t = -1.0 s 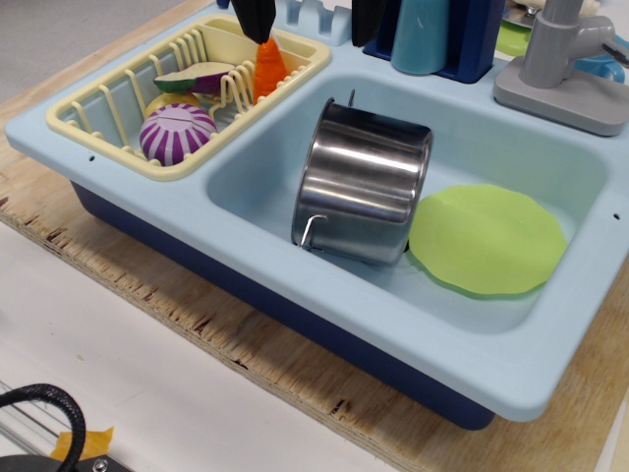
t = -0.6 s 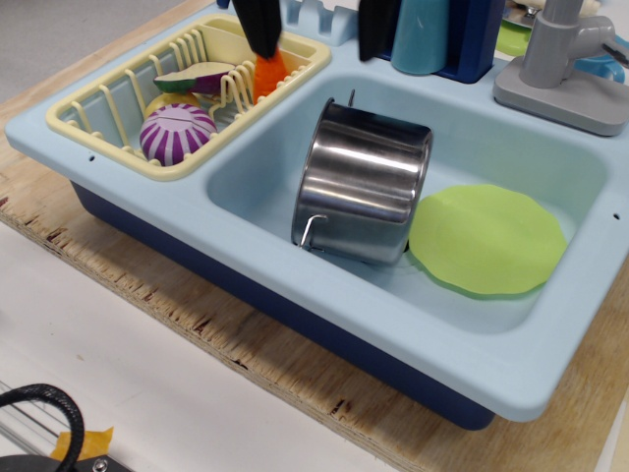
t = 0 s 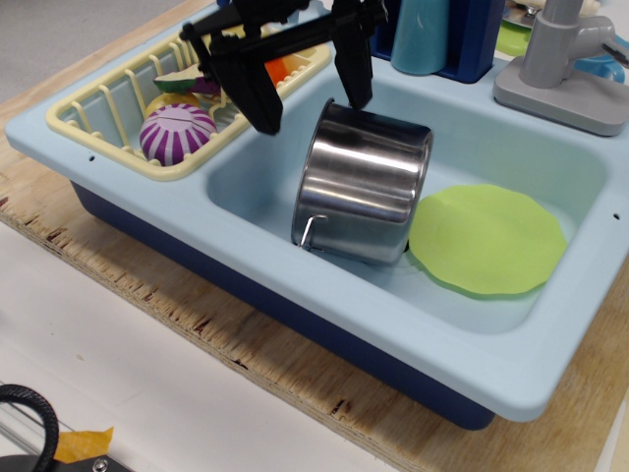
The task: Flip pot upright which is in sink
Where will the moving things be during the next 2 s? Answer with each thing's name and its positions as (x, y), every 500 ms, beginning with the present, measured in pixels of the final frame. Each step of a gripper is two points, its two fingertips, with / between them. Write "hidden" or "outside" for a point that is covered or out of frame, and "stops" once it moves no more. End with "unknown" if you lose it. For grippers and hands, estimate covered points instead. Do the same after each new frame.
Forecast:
stainless steel pot: (362, 183) (362, 183) (378, 197) (349, 184) (336, 180)
black robot gripper: (272, 133)/(360, 108) (306, 179)/(386, 141) (354, 187)/(429, 167) (402, 175)/(429, 171) (410, 184)/(466, 180)

